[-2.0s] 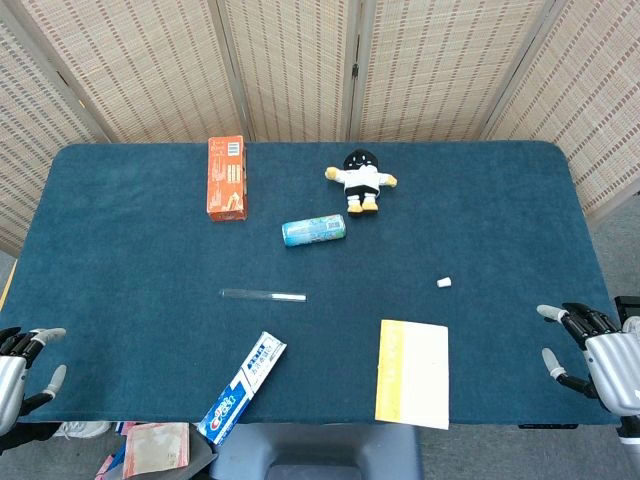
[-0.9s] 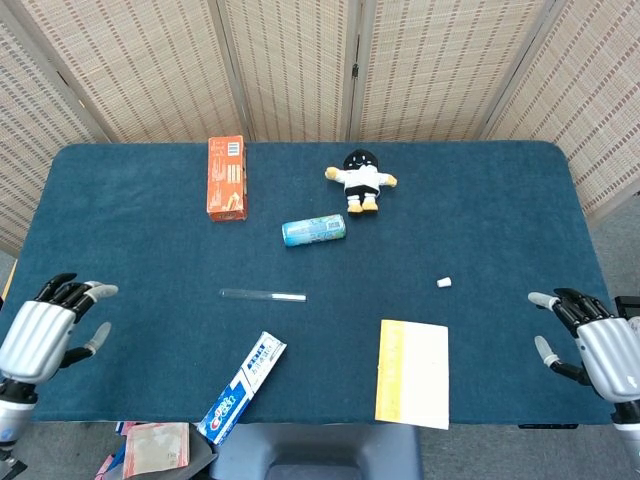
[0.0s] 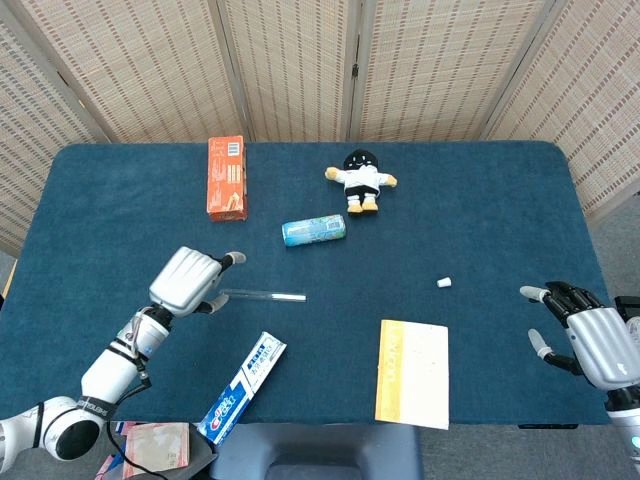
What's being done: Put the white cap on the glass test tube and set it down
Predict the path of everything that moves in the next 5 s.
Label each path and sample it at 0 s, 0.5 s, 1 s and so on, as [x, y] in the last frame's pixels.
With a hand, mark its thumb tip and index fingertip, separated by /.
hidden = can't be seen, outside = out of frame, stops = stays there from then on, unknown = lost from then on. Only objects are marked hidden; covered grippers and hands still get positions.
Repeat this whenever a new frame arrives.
glass test tube: [263, 295] [263, 295] [263, 295] [263, 295] [263, 295] [263, 295] [261, 296] [260, 296] [262, 292] [255, 286] [239, 283]
left robot hand: [226, 297]/[244, 259] [258, 303]/[272, 273] [276, 303]/[272, 279] [281, 305]/[276, 285] [277, 305]/[276, 288] [274, 304]/[273, 289] [272, 302]/[270, 290] [271, 301]/[270, 289] [270, 299]/[271, 288] [263, 293]/[264, 282] [248, 290]/[247, 279]
right robot hand: [531, 331]/[522, 290] [529, 331]/[520, 290] [530, 330]/[521, 290] [532, 329]/[522, 289] [535, 330]/[525, 290] [537, 330]/[527, 290] [538, 331]/[529, 290] [538, 331]/[528, 290] [539, 331]/[529, 289] [539, 325]/[528, 285] [523, 309]/[504, 280]

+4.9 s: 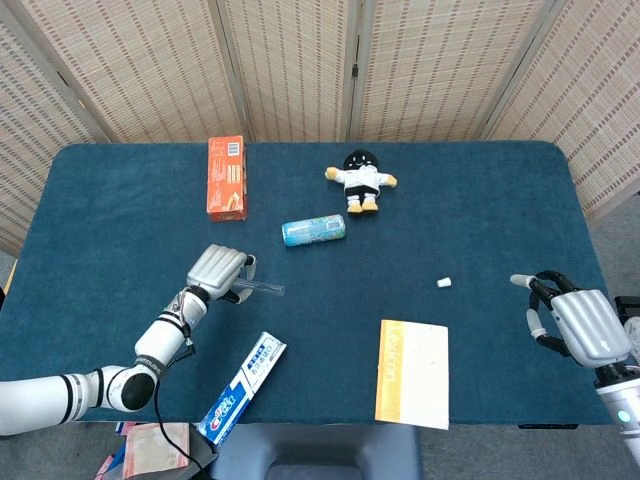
glass test tube: [241, 283] [232, 284] [230, 286] [230, 289] [230, 291] [232, 293] [233, 293] [233, 294] [234, 295] stops
left robot hand: [250, 290]/[249, 279] [240, 292]/[239, 280] [239, 293]/[238, 282] [239, 296]/[238, 285] [239, 298]/[238, 287] [241, 299]/[240, 289] [242, 299]/[241, 289] [243, 300]/[241, 290] [243, 301]/[241, 291] [243, 303]/[242, 293] [243, 306]/[243, 295]
right robot hand: [530, 312]/[512, 279] [495, 299]/[471, 282] [487, 285]/[468, 273] [476, 286]/[461, 278] [465, 288]/[451, 281] [454, 291]/[439, 286] [456, 289]/[440, 281] [462, 283]/[448, 260] [459, 292]/[445, 243] [449, 289]/[442, 259] [442, 290]/[437, 269]

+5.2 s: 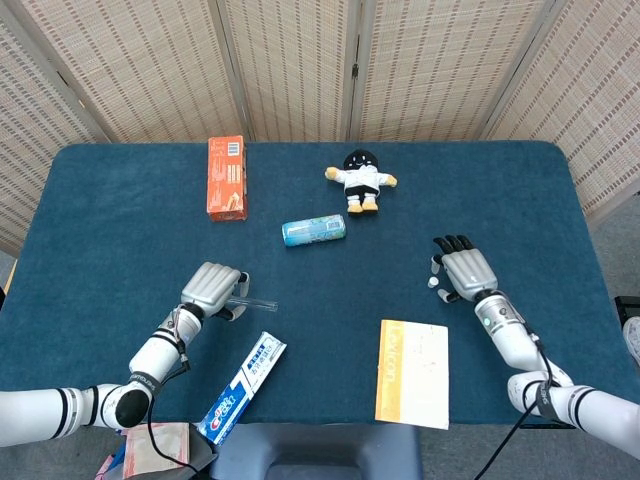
glass test tube: [236, 300] [235, 301] [234, 302] [234, 301] [237, 296] [255, 293] [270, 293] [279, 294] [281, 295] stops
small white cap: [433, 282] [433, 282] [433, 282] [432, 282] [418, 269] [380, 256] [349, 269] [331, 280] [325, 284] [322, 285] [318, 286]
left robot hand: [243, 307]/[243, 296] [242, 307]/[242, 296] [241, 308]/[241, 297] [242, 306]/[241, 296] [246, 300]/[244, 290] [263, 297]/[261, 286] [278, 296]/[276, 286] [287, 298]/[285, 287] [289, 299]/[287, 289] stops
right robot hand: [440, 291]/[435, 271] [436, 288]/[433, 274] [434, 287]/[432, 275] [433, 287]/[431, 276] [421, 275]/[418, 262] [385, 262]/[381, 249] [355, 275]/[350, 262] [337, 286]/[331, 272] [331, 290]/[325, 276] [327, 291]/[321, 277] [323, 291]/[317, 278]

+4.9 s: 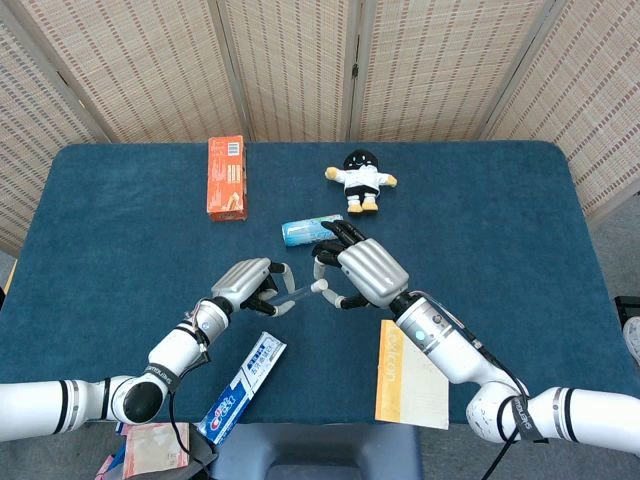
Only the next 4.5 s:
glass test tube: [280, 299] [278, 301] [277, 299] [271, 297] [258, 286] stops
small white cap: [319, 286] [316, 287] [317, 289] [310, 287] [299, 285] [299, 286] [299, 293] stops
left robot hand: [293, 302]/[291, 292] [293, 304]/[292, 293] [290, 302]/[290, 291] [282, 300]/[281, 290] [268, 291]/[267, 280] [266, 290]/[266, 279] [266, 292]/[268, 278] [250, 288]/[256, 267] [179, 278]/[182, 255] [94, 296]/[93, 269]
right robot hand: [324, 291]/[318, 278] [321, 293]/[315, 279] [323, 294]/[317, 281] [328, 295]/[306, 251] [363, 276]/[346, 226] [390, 272]/[375, 221] [399, 270]/[386, 220] [415, 270]/[402, 222] [473, 279]/[460, 238] [517, 302]/[505, 261]

